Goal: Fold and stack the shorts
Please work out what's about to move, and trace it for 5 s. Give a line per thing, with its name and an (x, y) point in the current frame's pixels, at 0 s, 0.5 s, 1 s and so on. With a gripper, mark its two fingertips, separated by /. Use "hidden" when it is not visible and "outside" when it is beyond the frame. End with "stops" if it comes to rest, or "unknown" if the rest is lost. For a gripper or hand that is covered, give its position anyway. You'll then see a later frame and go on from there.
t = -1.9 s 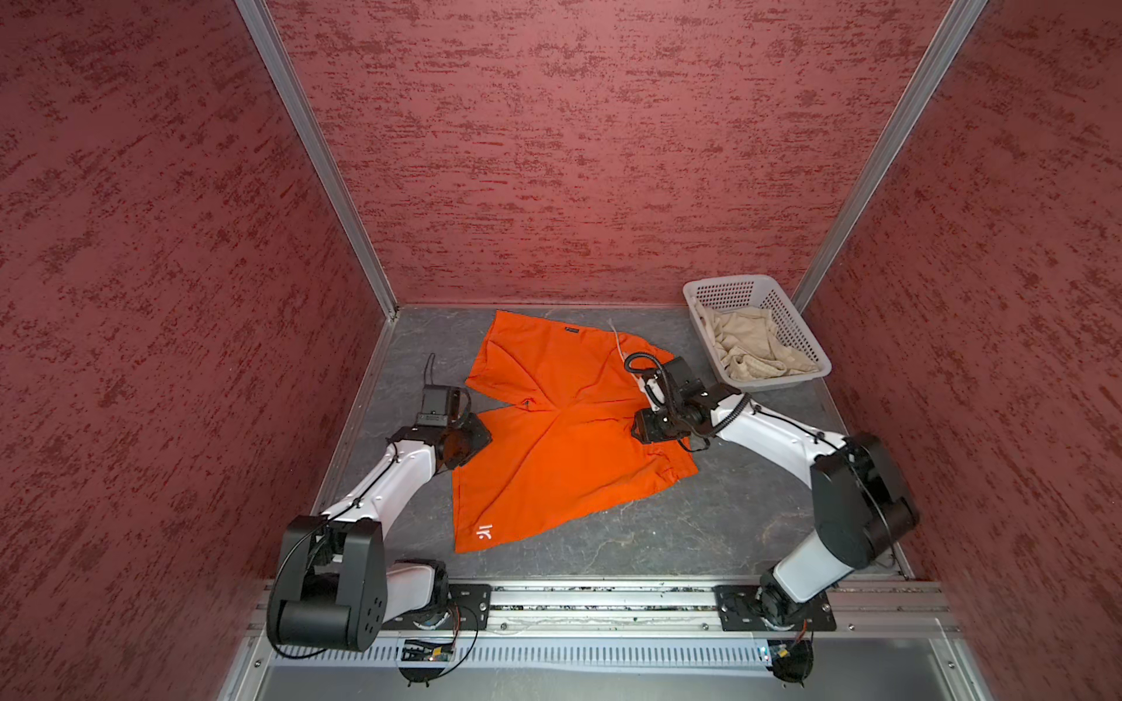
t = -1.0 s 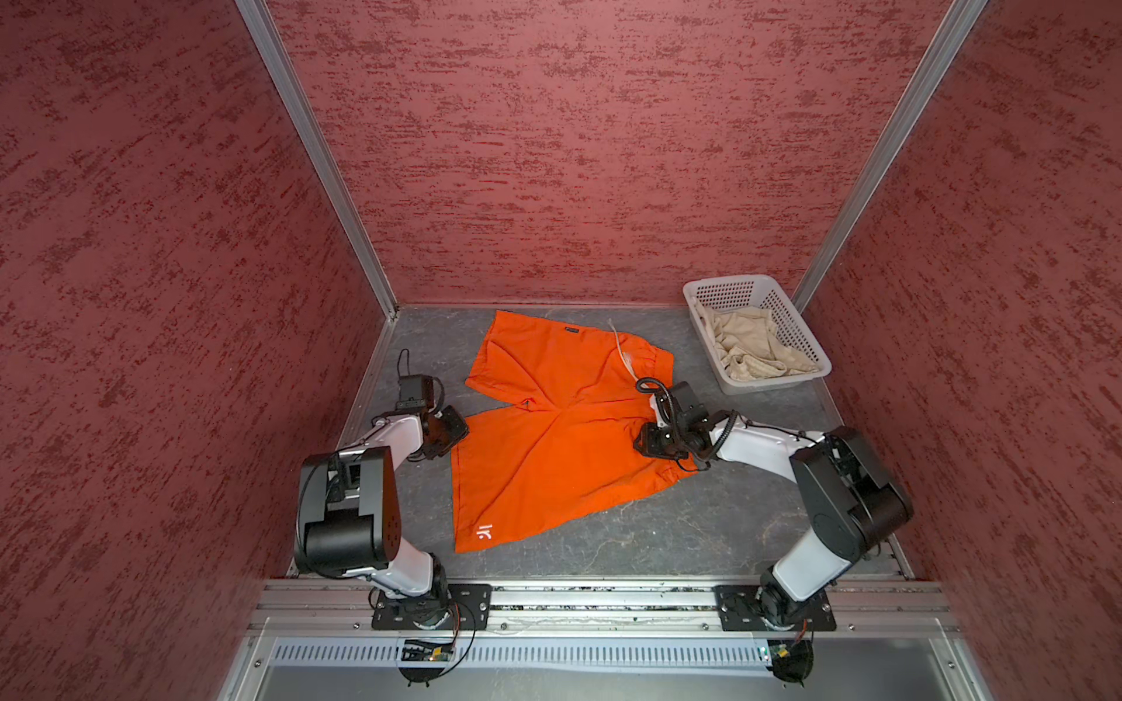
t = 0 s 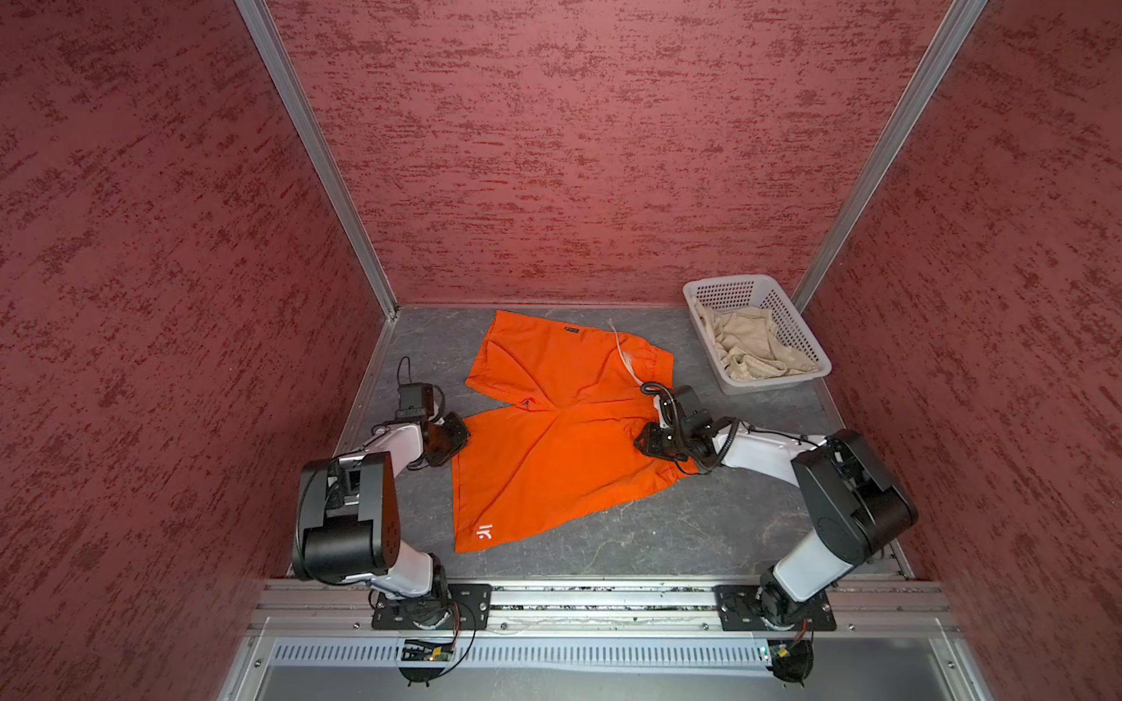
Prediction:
robot's left gripper: (466, 441)/(466, 440) (451, 415)/(460, 407) (455, 428)/(467, 417) (466, 424)/(468, 423) (455, 393)/(455, 392) (443, 396)/(455, 387) (497, 422)/(499, 421) (486, 429)/(495, 423) (474, 360)/(488, 353) (478, 370)/(492, 362) (479, 383)/(490, 377)
robot's right gripper: (635, 444)/(647, 447) (641, 448)/(655, 452) (640, 448)/(654, 452) (641, 448)/(654, 452) (644, 451)/(656, 455) (637, 419)/(653, 425) (635, 436)/(650, 441) (651, 454)/(667, 462) (615, 384)/(631, 389) (622, 394)/(638, 399) (622, 394)/(637, 399)

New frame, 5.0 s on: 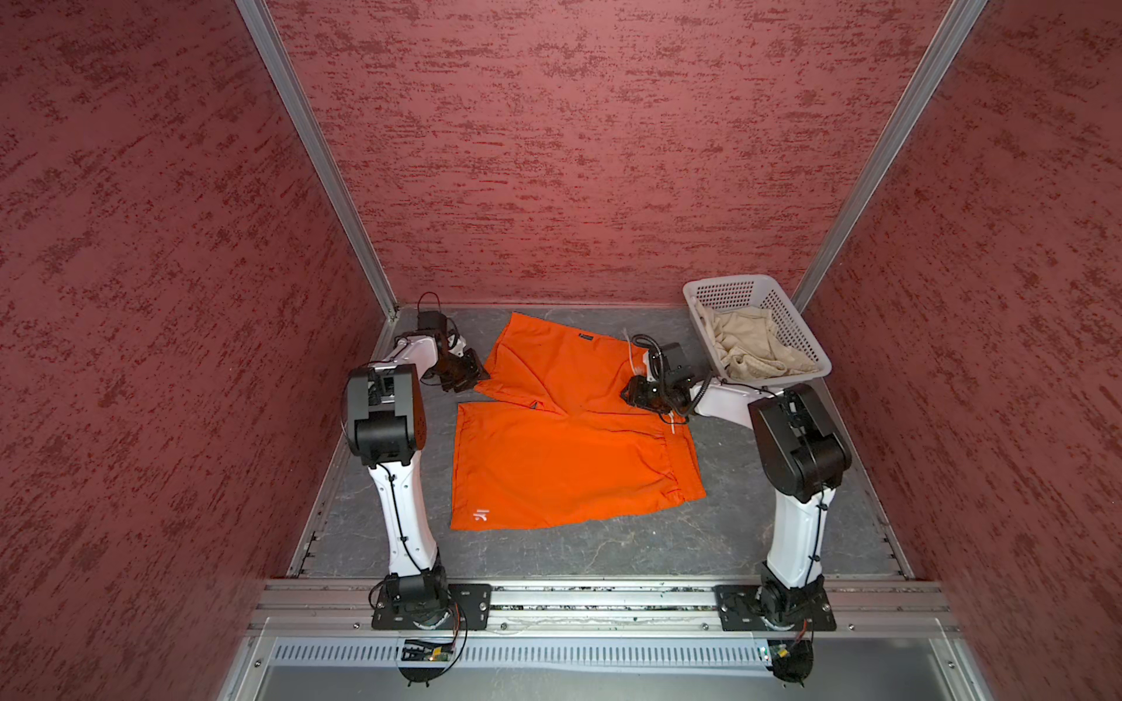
robot's left gripper: (479, 383)/(490, 377) (487, 379)/(488, 379) (471, 392)/(472, 392) (461, 376)/(474, 369) (482, 380)/(496, 373) (492, 366)/(503, 361) (492, 365)/(492, 365) (473, 369)/(489, 364) (495, 390)/(501, 388) (496, 373)/(499, 372) (484, 353)/(496, 349)
robot's right gripper: (622, 394)/(637, 399) (624, 393)/(638, 398) (638, 389)/(651, 396) (631, 370)/(645, 377) (609, 385)/(623, 390) (608, 385)/(622, 390) (620, 374)/(633, 380) (620, 364)/(634, 371) (629, 377)/(642, 383) (634, 403)/(648, 412) (630, 373)/(644, 383)

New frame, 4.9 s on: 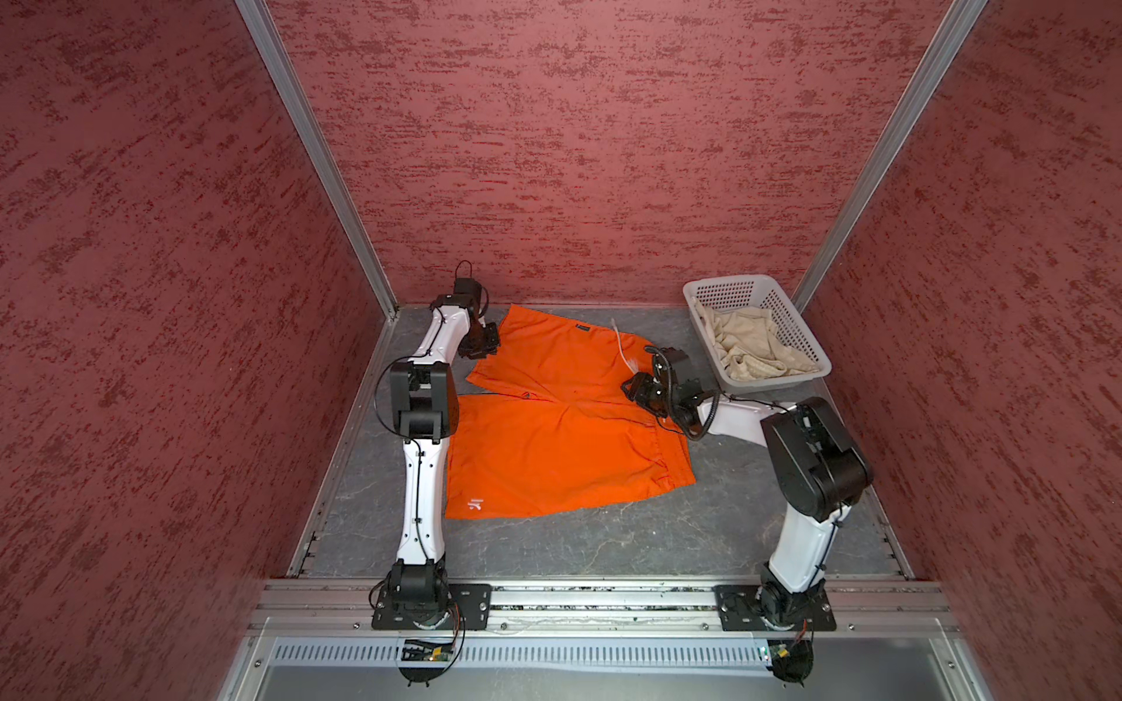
robot's left gripper: (487, 355)/(496, 352) (493, 356)/(511, 350) (505, 433)/(521, 425) (507, 428)/(521, 421) (497, 402)/(514, 394) (478, 426)/(497, 410) (451, 483)/(466, 460) (444, 515)/(458, 493) (451, 499)/(456, 491) (443, 489)/(443, 488) (427, 469)/(428, 468)
robot's right gripper: (625, 384)/(639, 393) (673, 396)/(687, 408) (681, 472)/(698, 489) (677, 471)/(684, 479) (678, 477)/(679, 478) (677, 475)/(678, 476) (678, 471)/(679, 472) (679, 472)/(679, 473) (680, 472)/(680, 473) (680, 485)/(681, 486) (704, 480)/(705, 481)

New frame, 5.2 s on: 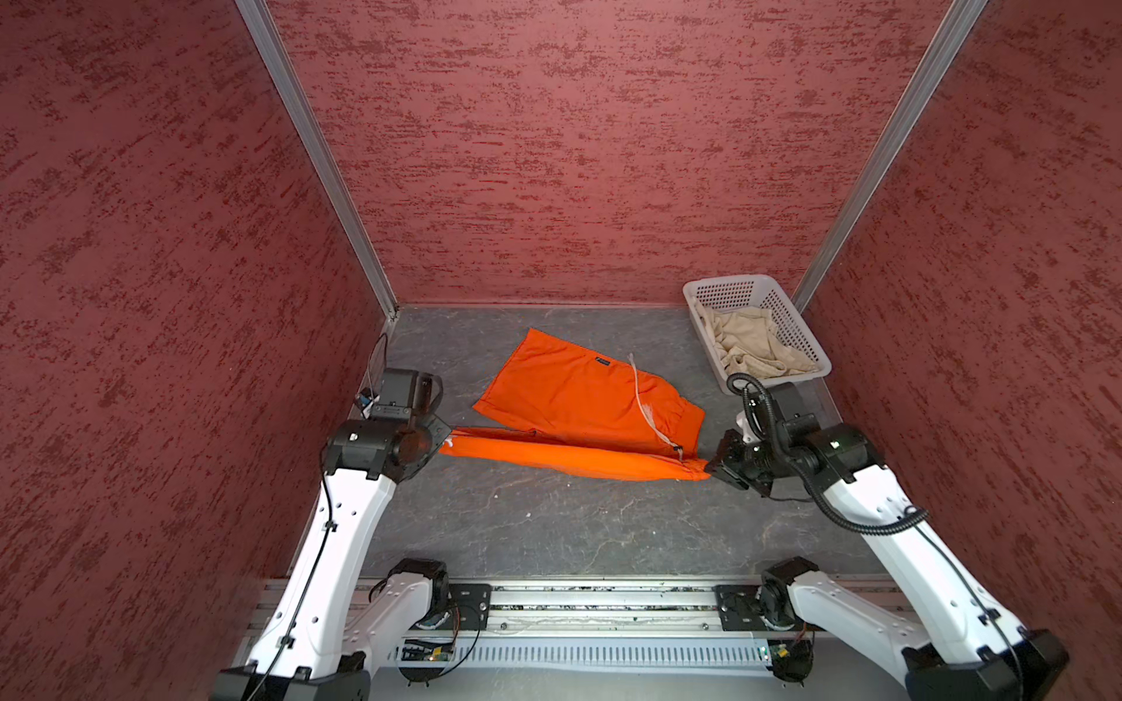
orange shorts: (580, 414) (580, 404) (580, 399) (581, 398) (582, 395) (579, 390) (578, 385) stops
robot's left gripper: (425, 441)/(426, 440) (449, 362)/(450, 362) (450, 348)/(451, 347) (468, 322)/(469, 322) (474, 316)/(475, 316) (473, 315)/(474, 315) (493, 306)/(494, 306) (503, 316)/(504, 315) (493, 316)/(511, 308) (508, 358)/(509, 358) (493, 399)/(493, 398)
robot's right gripper: (708, 469)/(709, 470) (711, 451)/(713, 452) (718, 445)/(719, 445) (717, 429)/(718, 430) (712, 421)/(713, 421) (707, 417)/(708, 417) (698, 404)/(699, 404) (692, 384)/(695, 386) (691, 344)/(708, 355) (656, 378)/(661, 381) (639, 408)/(642, 409)

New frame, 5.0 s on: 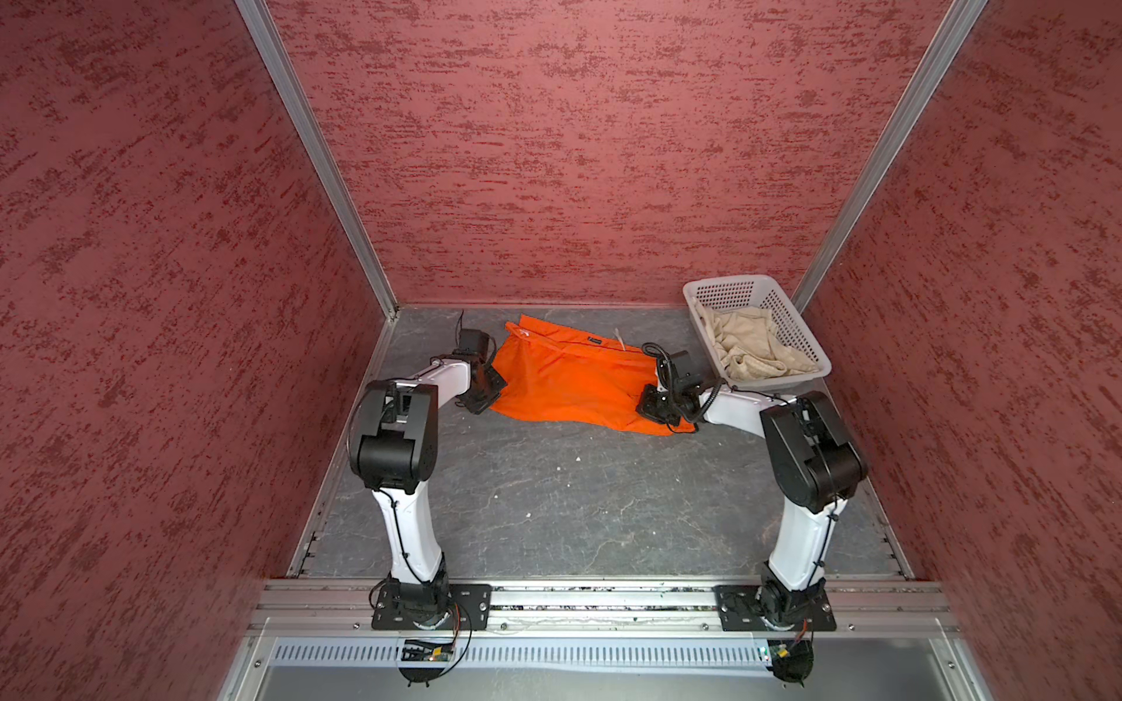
orange shorts: (584, 380) (587, 415) (587, 424) (587, 424) (586, 423) (586, 422) (584, 421) (573, 415) stops
robot's left gripper: (493, 399)/(494, 398) (477, 441)/(478, 441) (496, 426)/(496, 426) (496, 441)/(496, 441) (493, 440)/(493, 439) (494, 426)/(495, 426) (491, 442)/(491, 442) (483, 440)/(484, 439) (507, 370)/(523, 366) (643, 383)/(657, 406) (682, 437)/(685, 467)
robot's right gripper: (639, 408)/(642, 409) (649, 441)/(656, 443) (599, 398)/(608, 399) (551, 401)/(560, 402) (565, 359)/(573, 361) (592, 402)/(597, 404) (633, 440)/(637, 442) (629, 434)/(635, 437) (619, 392)/(630, 398) (716, 394)/(731, 403) (730, 422)/(743, 436)

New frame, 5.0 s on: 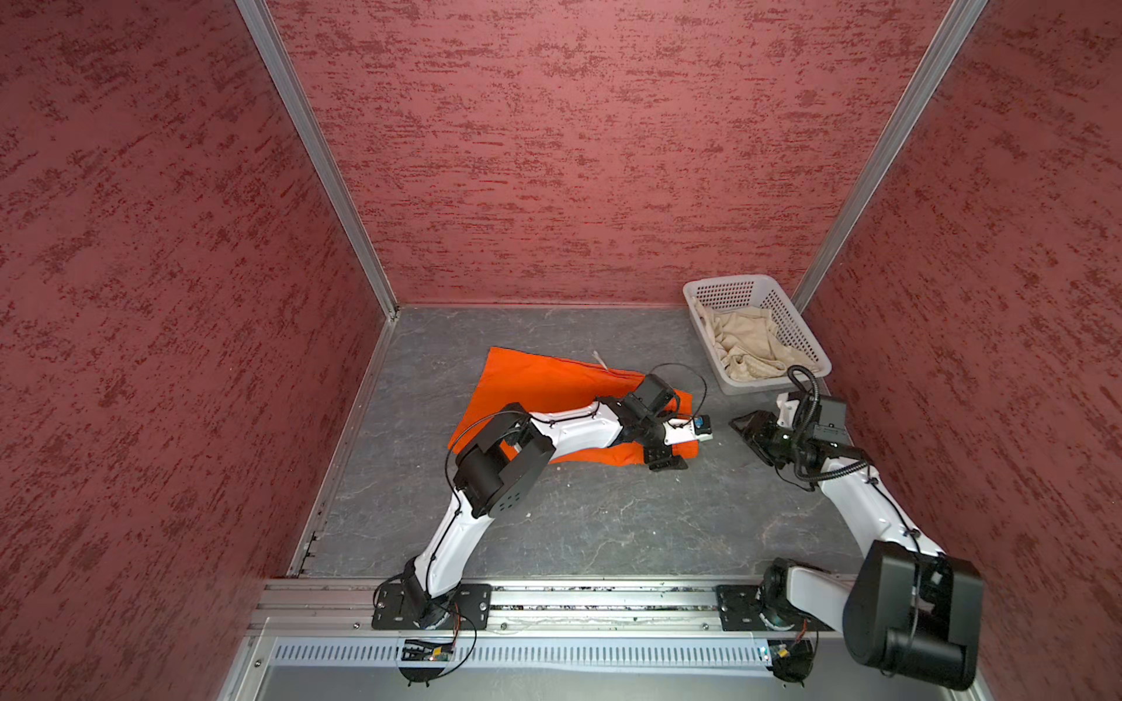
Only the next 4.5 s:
orange shorts: (570, 414) (568, 412) (564, 410) (572, 413) (577, 415) (596, 411) (624, 390) (618, 391) (606, 396) (605, 396)
robot's left gripper: (682, 437)/(685, 467) (677, 446)/(678, 452) (671, 429)/(673, 433) (680, 433)/(686, 452) (635, 401)/(650, 423) (546, 393)/(565, 394) (536, 421)/(555, 416) (551, 426)/(559, 424) stops
robot's right gripper: (730, 422)/(743, 436) (717, 423)/(729, 446) (692, 411)/(694, 440) (675, 412)/(677, 441) (681, 441)/(684, 447) (700, 385)/(702, 387) (701, 337)/(705, 338) (667, 332)/(671, 332) (622, 356)/(626, 356) (569, 383)/(589, 383)

